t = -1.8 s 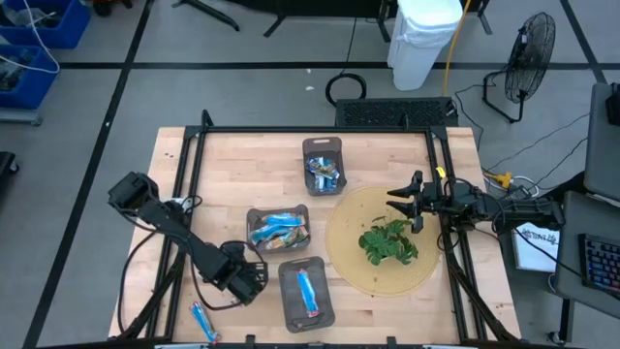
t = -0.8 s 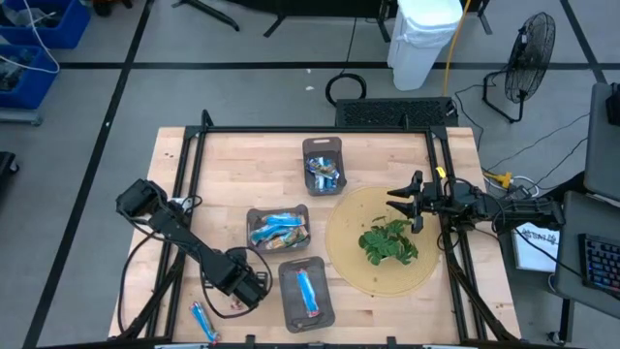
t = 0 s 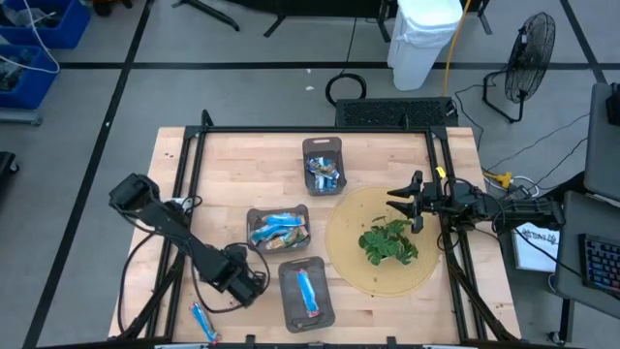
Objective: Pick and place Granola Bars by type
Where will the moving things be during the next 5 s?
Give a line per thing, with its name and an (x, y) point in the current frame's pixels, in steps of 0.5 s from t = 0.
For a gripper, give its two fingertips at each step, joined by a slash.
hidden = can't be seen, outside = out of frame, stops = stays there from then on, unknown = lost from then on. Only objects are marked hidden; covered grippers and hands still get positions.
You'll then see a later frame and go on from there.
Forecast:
multicolored granola bar: (239, 288) (256, 255) (288, 247) (297, 256) (300, 264) (302, 274) (302, 285) (302, 293) stops
robot's left gripper: (238, 281)/(238, 281) (252, 266)/(252, 266) (289, 261)/(289, 261) (295, 266)/(295, 266) (296, 275)/(296, 275) (305, 273)/(305, 274) (302, 284)/(302, 285) (301, 285)/(301, 288) (286, 291)/(286, 294) (246, 335)/(249, 336) (220, 321)/(223, 321)

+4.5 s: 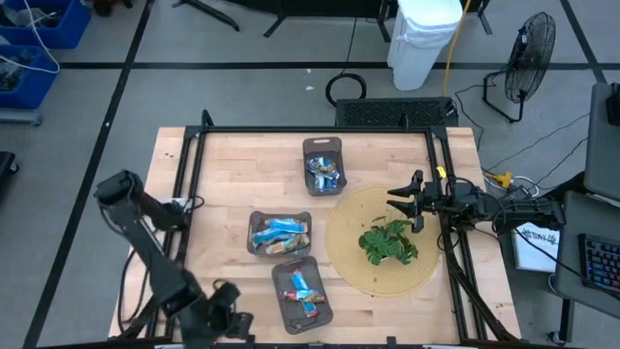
blue granola bar: hidden hidden (203, 322) (203, 322) (205, 324) hidden hidden (259, 256) (279, 241) (289, 232) (299, 223)
robot's left gripper: (249, 333)/(251, 333) (223, 326)/(227, 326) (207, 307)/(210, 308) (202, 312)/(205, 313) (197, 319)/(212, 320) (205, 332)/(216, 333) (232, 305)/(232, 305) (266, 256)/(266, 256) (285, 244)/(285, 244) (297, 229)/(297, 229) (308, 223)/(308, 223)

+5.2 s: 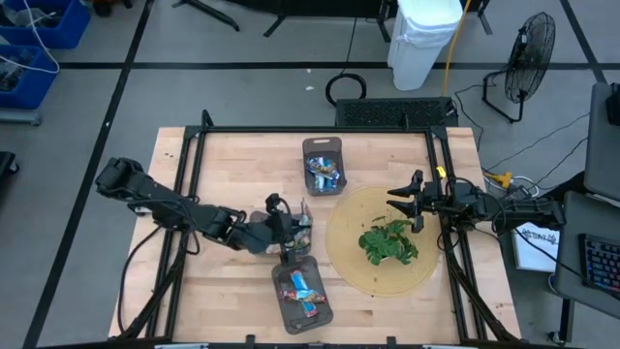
blue granola bar: (304, 219) (294, 217) (266, 203) (257, 209) (252, 236) (254, 234) (256, 208) (257, 202) (274, 215) (294, 238) (297, 259)
robot's left gripper: (310, 223)/(311, 223) (303, 224)/(303, 225) (278, 211)/(278, 212) (263, 214)/(263, 214) (253, 254)/(253, 255) (256, 251)/(256, 251) (265, 212)/(265, 212) (264, 206)/(264, 207) (279, 218)/(279, 219) (300, 245)/(300, 246) (305, 273)/(305, 274)

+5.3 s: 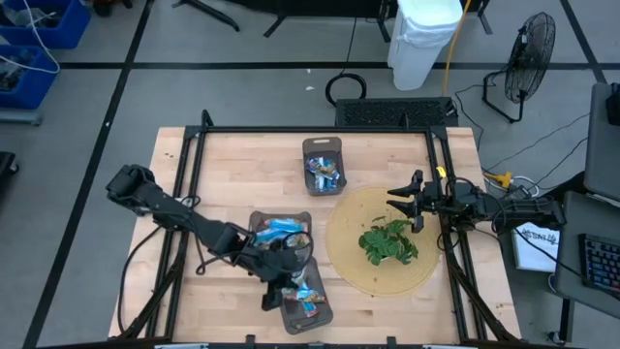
blue granola bar: (298, 272) (298, 284) (302, 287) (304, 289) (304, 289) (305, 287) (305, 284) stops
robot's left gripper: (298, 286)/(298, 286) (295, 298)/(295, 299) (296, 302)/(296, 303) (302, 304)/(302, 307) (303, 303)/(303, 310) (306, 297)/(305, 307) (301, 299)/(302, 309) (296, 286)/(297, 298) (302, 272)/(301, 287) (291, 236)/(290, 254) (265, 213)/(264, 230)

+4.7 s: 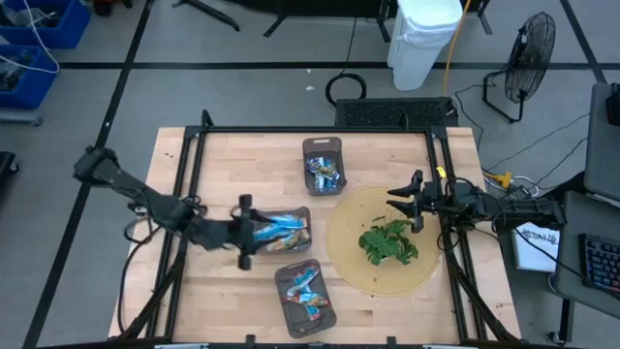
robot's left gripper: (279, 222)/(279, 239) (257, 204)/(257, 221) (249, 196)/(250, 211) (249, 193)/(249, 207) stops

